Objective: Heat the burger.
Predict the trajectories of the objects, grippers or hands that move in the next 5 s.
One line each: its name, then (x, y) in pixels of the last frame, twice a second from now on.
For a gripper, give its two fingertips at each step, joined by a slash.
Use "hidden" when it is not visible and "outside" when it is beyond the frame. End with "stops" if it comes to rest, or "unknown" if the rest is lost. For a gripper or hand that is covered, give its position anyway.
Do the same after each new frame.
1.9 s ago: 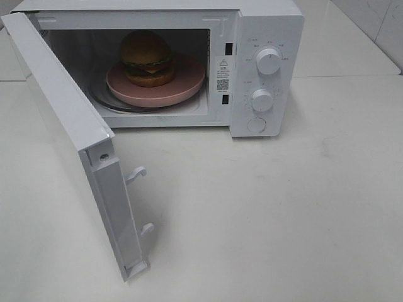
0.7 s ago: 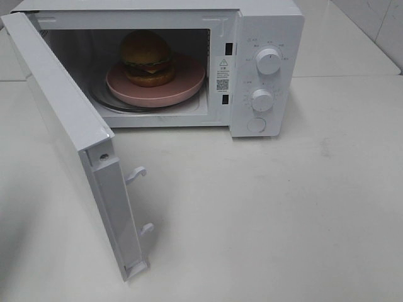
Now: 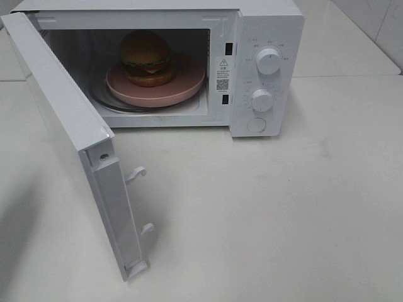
white microwave door: (77, 142) (90, 134) (103, 124) (123, 99) (127, 84) (128, 77) stops
left gripper: outside outside (60, 96)/(64, 100) (113, 74)/(118, 77) (154, 53)/(160, 56) (186, 49)/(191, 51) (198, 53)/(204, 55) (155, 86)/(178, 89) (104, 124)/(146, 126) (67, 151)/(123, 154) outside

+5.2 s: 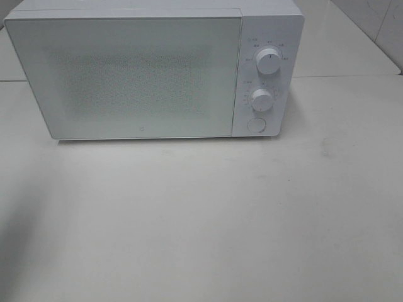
right gripper: outside outside outside outside outside outside outside outside outside (371, 81)/(389, 76) (341, 105)/(372, 106)

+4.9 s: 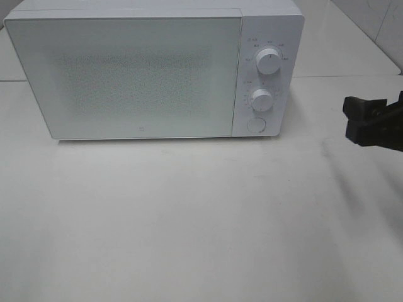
right gripper: (347, 103)/(376, 103) (306, 118)/(344, 121) (263, 115)/(304, 118) (247, 106)/(285, 107) (244, 95)/(280, 97) (243, 97)/(278, 98) (243, 99)/(275, 99) (247, 98)/(274, 100) (251, 95)/(272, 103) (256, 91)/(267, 109) (261, 90)/(261, 111)

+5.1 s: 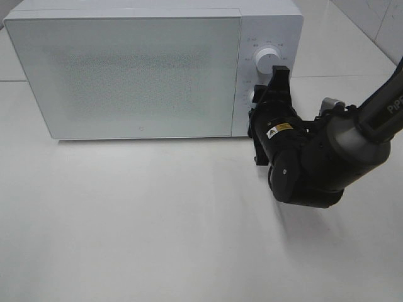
right gripper: (262, 89)/(260, 111) (264, 89)/(257, 111) (263, 89)/(257, 111) (262, 86)/(257, 115) (258, 83)/(257, 126) (235, 114)/(250, 138) (226, 159)/(239, 133) (248, 184)/(256, 154) (319, 186)/(318, 165) (361, 187)/(356, 172) outside

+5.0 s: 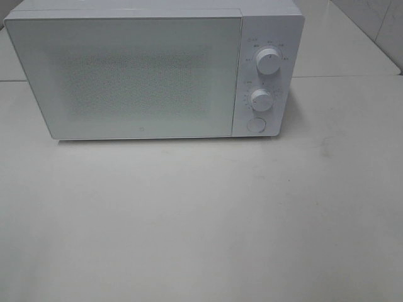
right gripper: outside outside outside outside outside (364, 90)/(366, 81) (335, 89)/(338, 81) (329, 104)/(335, 99) (329, 116)/(335, 113) (300, 130)/(305, 129) (260, 128)/(265, 128)

